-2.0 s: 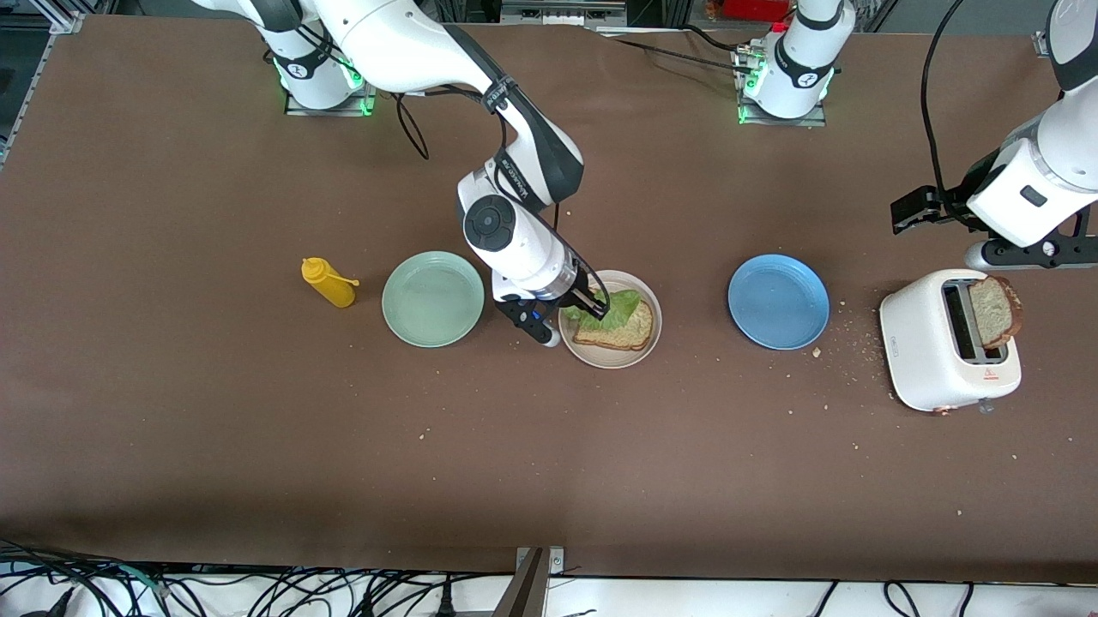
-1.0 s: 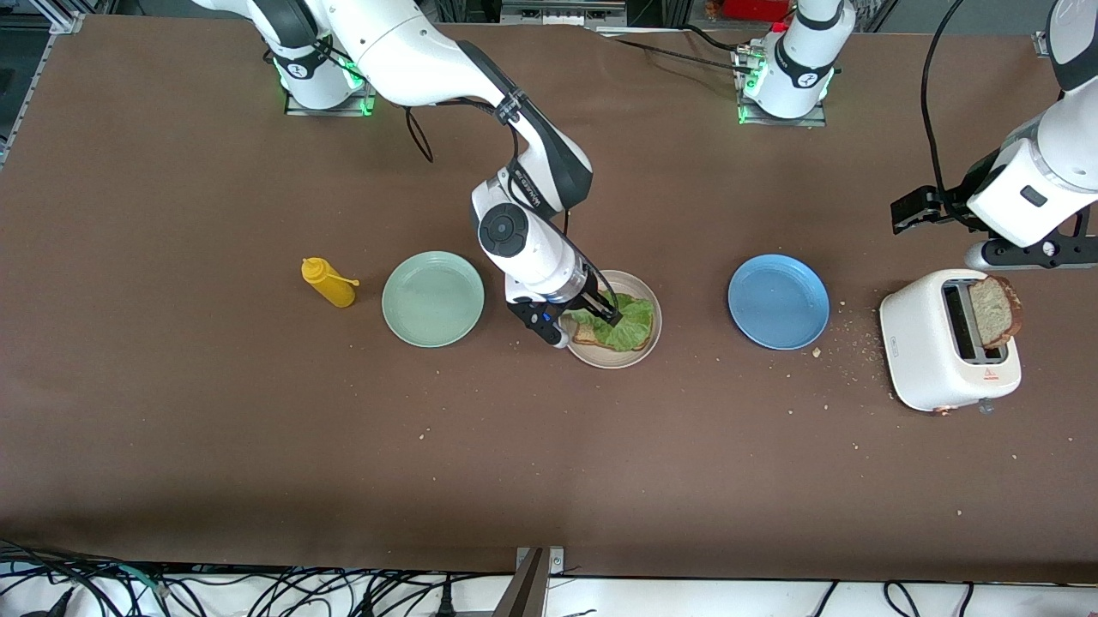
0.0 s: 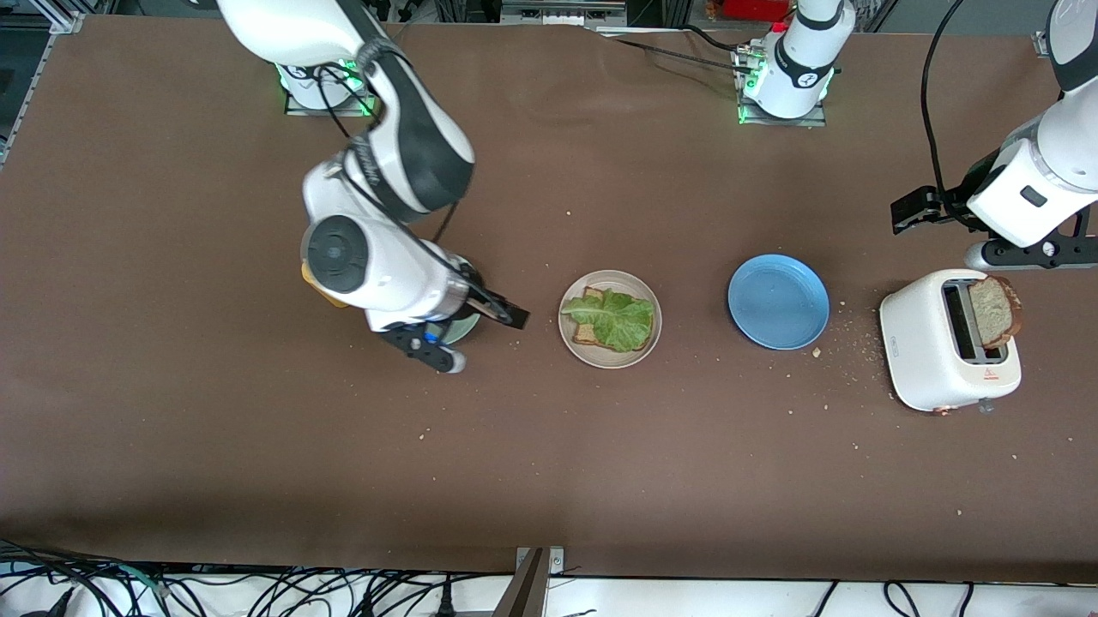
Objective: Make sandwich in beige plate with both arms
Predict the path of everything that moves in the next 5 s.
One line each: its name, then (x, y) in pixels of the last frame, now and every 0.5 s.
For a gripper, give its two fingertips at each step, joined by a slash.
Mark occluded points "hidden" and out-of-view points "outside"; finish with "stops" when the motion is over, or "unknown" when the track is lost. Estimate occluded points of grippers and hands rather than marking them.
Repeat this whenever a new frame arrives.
toasted bread slice: (992, 314) (992, 314) (992, 314) (992, 314) (992, 314) (992, 314) (992, 314) (993, 313) (994, 311) (995, 310) (1003, 291)
robot's left gripper: (897, 226)/(966, 224) (898, 226)/(967, 224) (901, 227)/(970, 225) (900, 228)/(969, 225) (919, 252)/(985, 246) (971, 283)/(1037, 280) (1032, 322)/outside (1007, 325)/(1064, 326) (966, 312)/(1003, 314) (999, 299)/(1006, 299) (1030, 273)/(1036, 273)
robot's right gripper: (471, 291)/(516, 313) (313, 271)/(372, 276) (227, 262)/(292, 258) (228, 281)/(290, 274) (213, 288)/(276, 277) (205, 297)/(267, 284) (184, 302)/(246, 288) (174, 304)/(237, 291) (169, 298)/(231, 293) stops

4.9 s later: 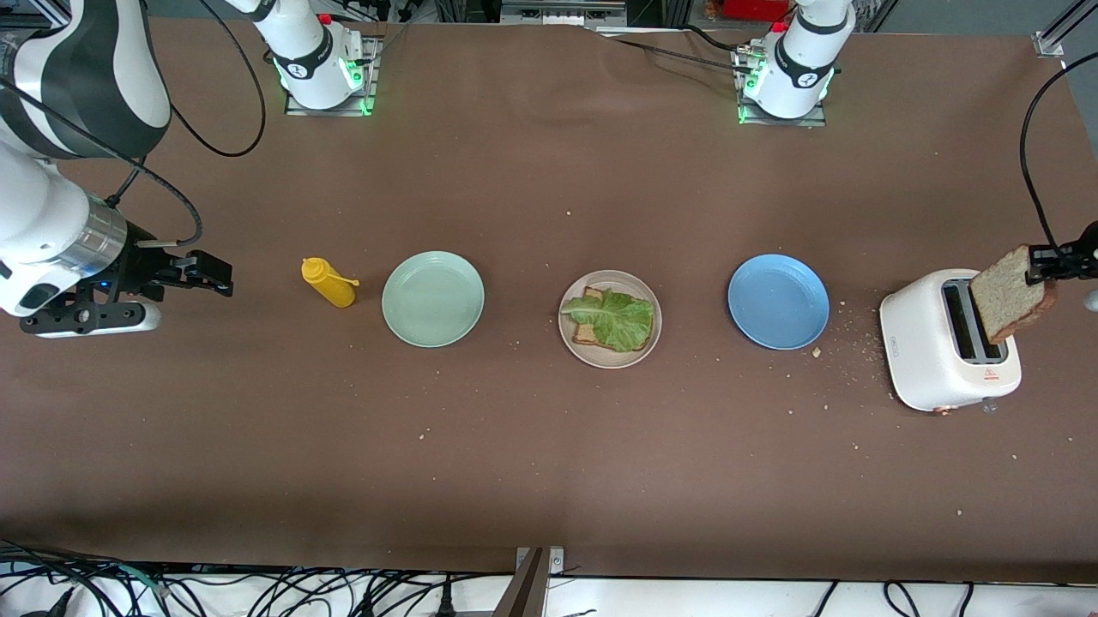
toasted bread slice: (1012, 295) (943, 272) (744, 254) (682, 263) (632, 278) (612, 292) (612, 300) (623, 305) stops
robot's left gripper: (1027, 279)/(1032, 279) (964, 257)/(970, 258) (759, 244)/(764, 245) (691, 261)/(692, 262) (652, 283)/(652, 284) (631, 291)/(631, 292) (635, 303)/(635, 304) (646, 302)/(648, 315) (679, 303)/(686, 326) (716, 282)/(734, 310) (773, 266)/(811, 294)
robot's right gripper: (164, 295)/(227, 290) (189, 298)/(250, 291) stops

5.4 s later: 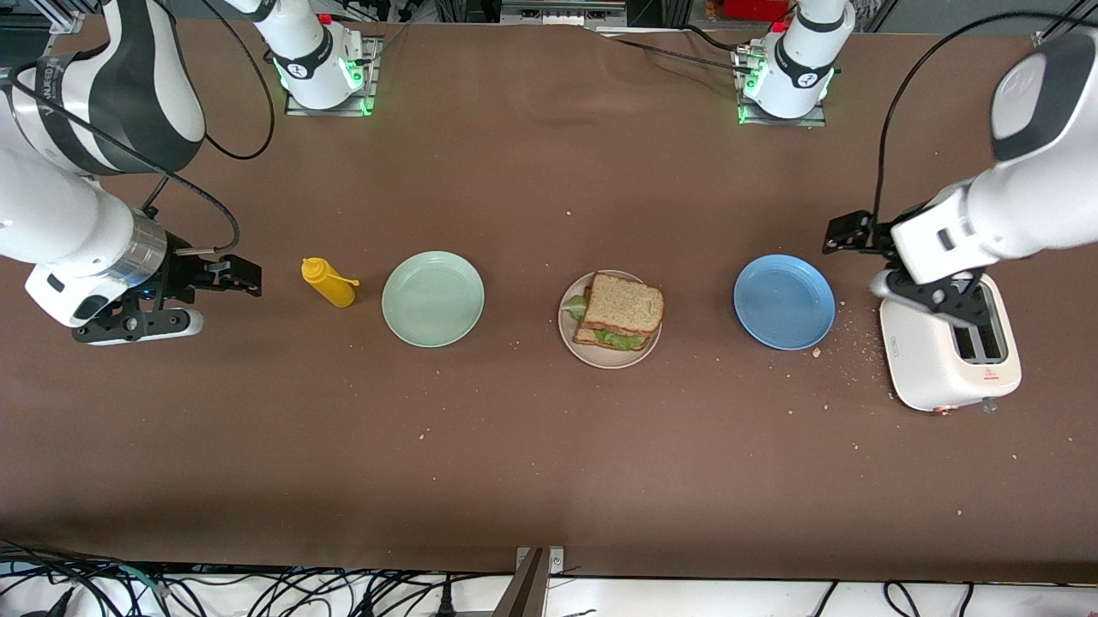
robot's left gripper: (828, 247)/(883, 269) (917, 195)/(987, 209) (895, 199)/(964, 203) (891, 194)/(960, 198) (871, 190)/(941, 196) stops

